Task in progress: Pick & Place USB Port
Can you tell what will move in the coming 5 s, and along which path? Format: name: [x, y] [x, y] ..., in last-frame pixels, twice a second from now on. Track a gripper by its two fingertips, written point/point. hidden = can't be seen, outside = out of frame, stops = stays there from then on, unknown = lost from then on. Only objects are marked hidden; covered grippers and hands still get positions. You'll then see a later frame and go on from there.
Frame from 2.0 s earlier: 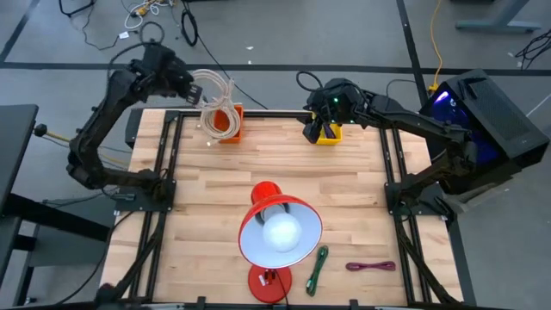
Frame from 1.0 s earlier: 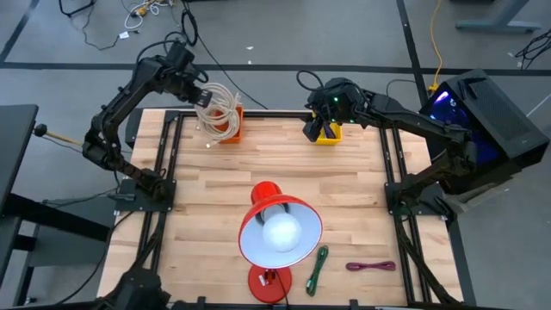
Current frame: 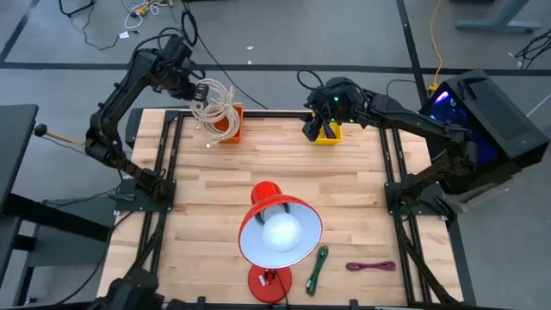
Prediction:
robot's left gripper: [191, 98]/[193, 98] [197, 100]/[199, 100] [200, 99]/[202, 99] [199, 101]/[201, 101] [197, 102]/[201, 103] [202, 100]/[205, 100] [233, 118]/[235, 119] [243, 151]/[243, 153] [236, 161]/[236, 164] [235, 162]/[235, 165] [239, 160]/[239, 164]
robot's right gripper: [298, 116]/[304, 106] [299, 117]/[305, 107] [298, 116]/[304, 106] [298, 116]/[304, 106] [298, 116]/[304, 106] [298, 116]/[304, 106] [303, 145]/[307, 135] [312, 200]/[316, 190] [335, 234]/[343, 226] [362, 261]/[370, 253] [367, 275]/[374, 266]

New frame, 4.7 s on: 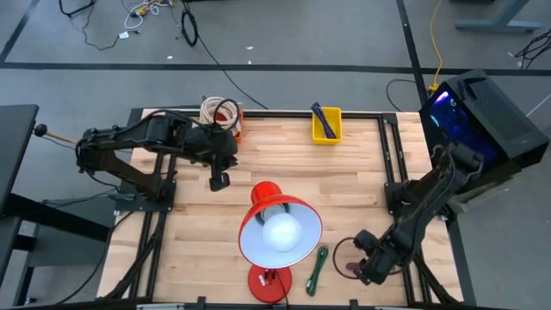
maroon USB cable: [371, 266] [371, 266] [371, 268] [371, 271] [371, 274] [371, 274] [371, 270] [353, 209] [334, 148] [327, 117] [328, 107]
robot's left gripper: [236, 161]/[237, 164] [239, 160]/[239, 163] [241, 159]/[242, 163] [243, 157]/[244, 160] [243, 157]/[243, 160] [243, 157]/[243, 160] [243, 157]/[243, 160] [247, 155]/[248, 158] [252, 151]/[253, 154] [256, 149]/[257, 152] [261, 152]/[262, 155]
robot's right gripper: [366, 270]/[373, 262] [369, 268]/[376, 259] [366, 268]/[370, 257] [365, 277]/[368, 266] [369, 275]/[371, 264] [370, 276]/[372, 266] [371, 270]/[371, 270] [357, 230]/[357, 230] [333, 145]/[333, 145] [324, 115]/[324, 115] [329, 108]/[329, 108]

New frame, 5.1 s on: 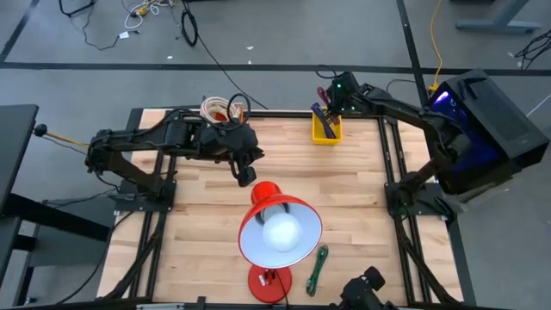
maroon USB cable: [328, 105] [326, 112] [325, 119] stops
robot's left gripper: [262, 152]/[263, 155] [263, 152]/[264, 155] [263, 152]/[264, 155] [261, 148]/[262, 152] [260, 154]/[261, 158] [261, 154]/[261, 158] [261, 157]/[261, 161] stops
robot's right gripper: [328, 109]/[328, 109] [324, 114]/[326, 113] [312, 122]/[317, 117] [300, 187]/[302, 180] [317, 232]/[320, 224] [335, 268]/[338, 261] [320, 279]/[325, 275] [312, 274]/[319, 272] [312, 277]/[319, 274] [314, 267]/[320, 264] [309, 270]/[314, 265]

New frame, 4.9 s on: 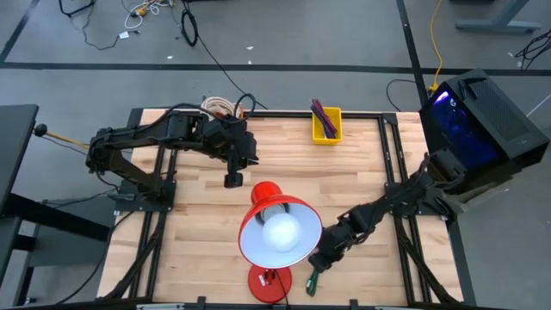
green USB cable: [317, 270] [317, 270] [317, 270] [317, 270] [317, 270] [317, 270] [314, 262] [311, 214] [316, 143] [323, 120] [325, 119]
robot's left gripper: [257, 160]/[257, 163] [259, 159]/[259, 163] [262, 149]/[263, 153] [266, 134]/[267, 138] [267, 132]/[268, 135] [265, 134]/[266, 137] [264, 135]/[265, 139] [264, 142]/[265, 145] [264, 149]/[265, 152] [262, 148]/[263, 151] [261, 141]/[262, 144]
robot's right gripper: [316, 270]/[322, 265] [301, 250]/[304, 243] [321, 240]/[315, 234] [334, 249]/[327, 243] [326, 258]/[319, 251] [321, 263]/[315, 257] [320, 257]/[319, 256] [312, 217]/[312, 216] [320, 139]/[320, 139] [330, 120]/[330, 120] [330, 127]/[330, 127]

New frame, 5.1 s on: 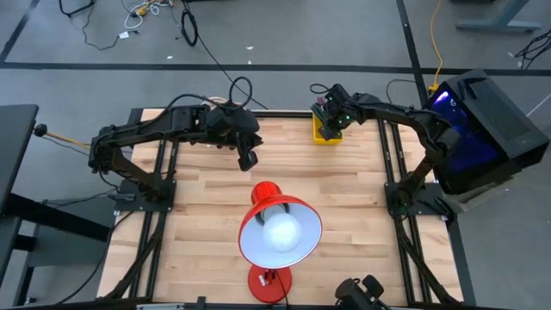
robot's left gripper: [261, 140]/[262, 143] [260, 138]/[262, 141] [259, 131]/[260, 135] [215, 108]/[216, 111] [200, 141]/[201, 143] [224, 168]/[223, 170] [226, 179]/[226, 181] [224, 181]/[225, 183] [224, 181]/[225, 183] [216, 171]/[216, 172] [216, 169]/[215, 170]
robot's right gripper: [331, 127]/[331, 127] [328, 126]/[331, 124] [318, 99]/[322, 95] [333, 130]/[330, 121] [314, 182]/[311, 174] [315, 186]/[314, 182] [329, 183]/[328, 181] [326, 188]/[326, 186] [328, 188]/[327, 186] [364, 168]/[361, 166] [401, 142]/[397, 139]

